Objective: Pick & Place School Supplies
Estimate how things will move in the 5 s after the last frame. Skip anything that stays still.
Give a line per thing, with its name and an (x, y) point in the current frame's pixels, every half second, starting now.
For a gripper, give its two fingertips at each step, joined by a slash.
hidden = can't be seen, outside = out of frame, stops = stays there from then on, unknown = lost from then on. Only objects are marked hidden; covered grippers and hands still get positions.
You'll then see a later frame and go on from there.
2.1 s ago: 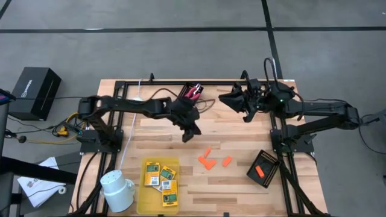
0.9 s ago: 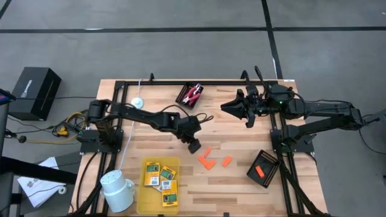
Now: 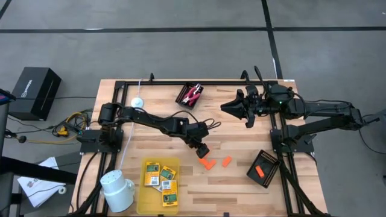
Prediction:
orange plastic block: (207, 152) (207, 152) (207, 152) hidden hidden (208, 151) (214, 138) (212, 107) (204, 91) (204, 94) (204, 89)
robot's left gripper: (203, 147)/(207, 152) (202, 150)/(207, 155) (202, 151)/(206, 157) (203, 150)/(208, 155) (206, 153)/(210, 158) (203, 155)/(204, 156) (210, 150)/(211, 151) (210, 100)/(210, 101) (205, 99)/(205, 100) (206, 95)/(206, 96) (204, 89)/(204, 90)
robot's right gripper: (221, 108)/(221, 107) (221, 108)/(221, 106) (222, 107)/(221, 106) (222, 107)/(221, 105) (222, 107)/(221, 105) (222, 107)/(221, 105) (224, 105)/(223, 103) (225, 104)/(225, 102) (216, 102)/(215, 96) (204, 92)/(203, 86) (210, 83)/(210, 77)

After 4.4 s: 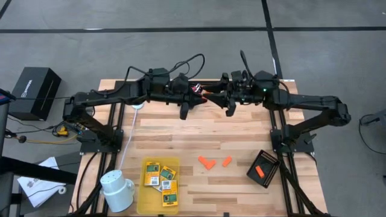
orange plastic block: (204, 95) (204, 90) (204, 84) (204, 80) (205, 78) (205, 74) (210, 80) (210, 78) (210, 78) (210, 78) (213, 70)
robot's left gripper: (206, 98)/(206, 99) (204, 89)/(204, 90) (204, 85)/(204, 86) (201, 74)/(201, 75) (204, 79)/(204, 80) (206, 78)/(206, 79) (211, 83)/(211, 83) (211, 81)/(211, 82) (211, 82)/(211, 83) (211, 82)/(211, 83) (211, 81)/(211, 86)
robot's right gripper: (203, 95)/(202, 89) (210, 83)/(210, 77) (206, 83)/(207, 77) (209, 77)/(209, 71) (210, 77)/(210, 71) (210, 78)/(209, 72) (210, 78)/(209, 73) (209, 80)/(209, 75) (209, 77)/(209, 77) (209, 77)/(209, 76) (210, 73)/(210, 73)

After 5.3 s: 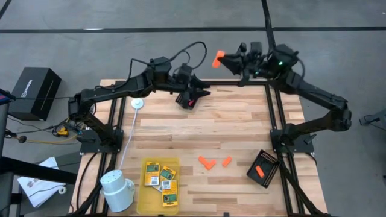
orange plastic block: (218, 59) (238, 106) hidden hidden (268, 167) hidden (263, 163) stops
robot's left gripper: (209, 85)/(210, 91) (201, 72)/(203, 77) (201, 80)/(202, 84) (201, 82)/(202, 86) (201, 82)/(202, 86) (201, 82)/(202, 87) (200, 98)/(201, 102) (193, 124)/(192, 130) (191, 146)/(188, 152) (198, 150)/(195, 155) (200, 153)/(196, 158)
robot's right gripper: (217, 60)/(217, 60) (235, 105)/(235, 104) (254, 147)/(254, 146) (265, 163)/(266, 163) (261, 166)/(266, 164) (243, 161)/(246, 160) (228, 140)/(230, 139) (218, 131)/(219, 130) (216, 115)/(216, 112) (218, 99)/(219, 96) (219, 94)/(220, 90)

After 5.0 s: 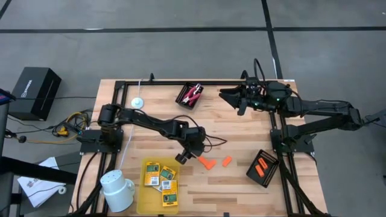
orange plastic block: (203, 161) (203, 161) (205, 159) (207, 157) (207, 157) (210, 151) (215, 123) (212, 89) (208, 80) (212, 81) (214, 82)
robot's left gripper: (200, 153)/(196, 158) (203, 159)/(199, 163) (204, 157)/(200, 161) (204, 156)/(200, 160) (204, 156)/(203, 158) (209, 152)/(209, 153) (215, 127)/(215, 128) (209, 83)/(209, 84) (207, 83)/(207, 84) (211, 84)/(211, 85) (215, 88)/(215, 88)
robot's right gripper: (219, 94)/(220, 90) (219, 93)/(220, 90) (219, 93)/(220, 90) (219, 93)/(220, 90) (219, 93)/(220, 90) (221, 90)/(221, 87) (232, 80)/(232, 76) (233, 84)/(234, 80) (219, 81)/(220, 76) stops

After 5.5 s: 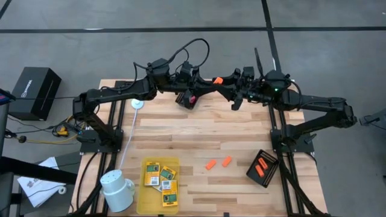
orange plastic block: (217, 83) (216, 81) (231, 99) (246, 116) (261, 133) hidden hidden (257, 172) stops
robot's left gripper: (216, 87)/(216, 88) (216, 85)/(216, 86) (216, 83)/(215, 86) (213, 81)/(213, 86) (212, 78)/(211, 82) (212, 78)/(211, 83) (212, 79)/(211, 83) (210, 84)/(210, 88) (200, 123)/(199, 125) (196, 144)/(197, 147) (201, 161)/(203, 164)
robot's right gripper: (212, 84)/(213, 80) (214, 80)/(214, 79) (217, 74)/(217, 73) (235, 76)/(235, 75) (258, 134)/(258, 134) (260, 164)/(260, 164) (261, 167)/(262, 166) (257, 168)/(261, 165) (241, 156)/(243, 154) (228, 138)/(229, 137) (227, 122)/(227, 121)

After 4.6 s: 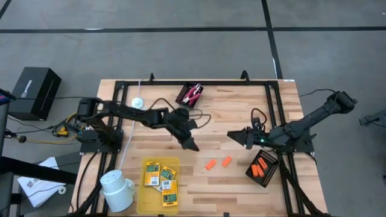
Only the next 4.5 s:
robot's left gripper: (197, 148)/(199, 151) (204, 162)/(206, 164) (212, 160)/(215, 162) (211, 163)/(214, 164) (210, 164)/(213, 165) (209, 163)/(212, 165) (208, 164)/(211, 166) (207, 167)/(210, 168) (206, 163)/(208, 165) (205, 160)/(208, 162)
robot's right gripper: (228, 134)/(228, 133) (227, 122)/(227, 120) (225, 123)/(225, 121) (225, 123)/(225, 120) (224, 120)/(225, 117) stops

